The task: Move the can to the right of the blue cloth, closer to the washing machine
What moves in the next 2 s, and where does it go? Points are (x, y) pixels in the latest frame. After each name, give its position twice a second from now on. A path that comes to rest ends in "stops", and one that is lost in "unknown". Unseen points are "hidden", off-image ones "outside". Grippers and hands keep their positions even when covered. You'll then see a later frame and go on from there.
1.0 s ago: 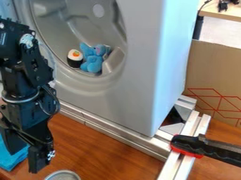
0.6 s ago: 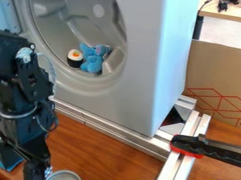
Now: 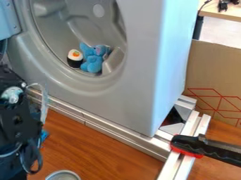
tin can with printed label: (63, 176) (63, 176) (63, 176) (75, 170) (94, 159)

